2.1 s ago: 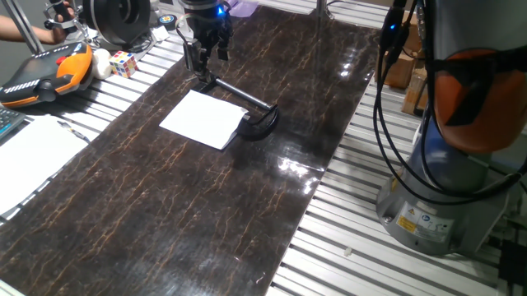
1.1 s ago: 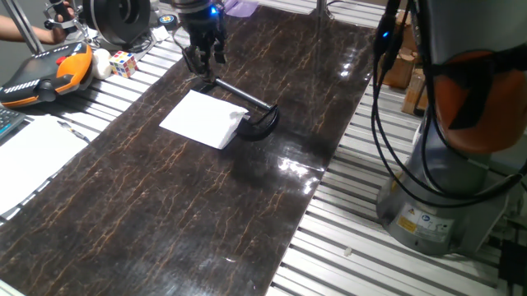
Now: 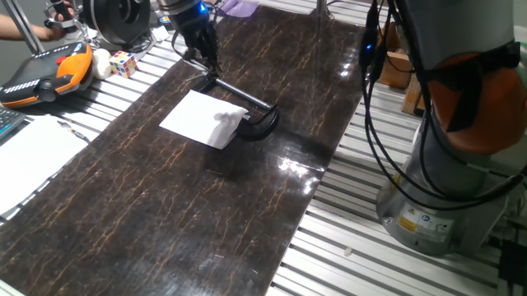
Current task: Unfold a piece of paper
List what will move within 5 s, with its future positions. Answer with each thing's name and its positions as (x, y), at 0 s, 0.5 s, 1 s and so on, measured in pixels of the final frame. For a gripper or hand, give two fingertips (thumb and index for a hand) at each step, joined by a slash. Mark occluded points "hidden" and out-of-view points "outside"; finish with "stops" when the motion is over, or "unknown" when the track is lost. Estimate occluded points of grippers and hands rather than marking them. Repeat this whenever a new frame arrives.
human hand: (63, 29)/(69, 8) (54, 14)/(62, 2) outside outside outside outside (46, 10)/(52, 1) (49, 17)/(54, 3) (51, 18)/(55, 5) stops
gripper: (217, 74)/(217, 73) (216, 74)/(216, 74) (216, 74)/(216, 74) (216, 74)/(216, 74) (216, 74)/(216, 74) (216, 78)/(221, 73) (224, 87)/(234, 76) (228, 106)/(238, 96) (232, 111)/(241, 100) (233, 113)/(242, 103) (232, 115)/(242, 105)

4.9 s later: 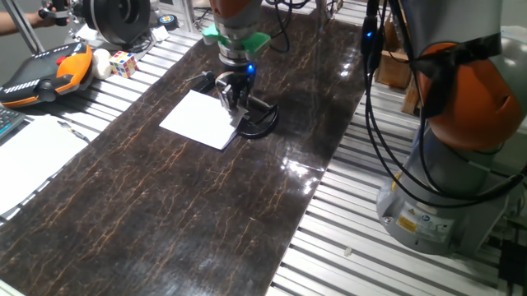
human hand: (52, 21)/(58, 7) (51, 21)/(57, 7) (49, 21)/(54, 7) (46, 19)/(51, 5) (44, 17)/(48, 3) (41, 15)/(46, 2) (34, 14)/(40, 2) (29, 12)/(36, 2) (29, 12)/(36, 2) outside outside
gripper: (233, 114)/(242, 104) (231, 116)/(240, 107) (229, 116)/(237, 108) (227, 113)/(233, 108) (226, 110)/(229, 108) (225, 106)/(225, 105) (215, 105)/(215, 105) (202, 107)/(202, 107) stops

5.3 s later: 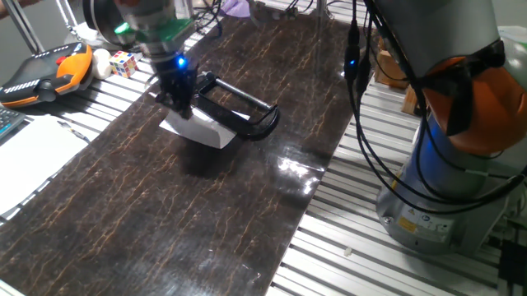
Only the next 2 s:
white sheet of paper: (195, 123) (194, 122) (196, 129) (184, 145) (184, 145)
gripper: (186, 116)/(186, 116) (171, 126)/(172, 126) (164, 140)/(170, 136) (156, 144)/(171, 134) (166, 131)/(170, 127)

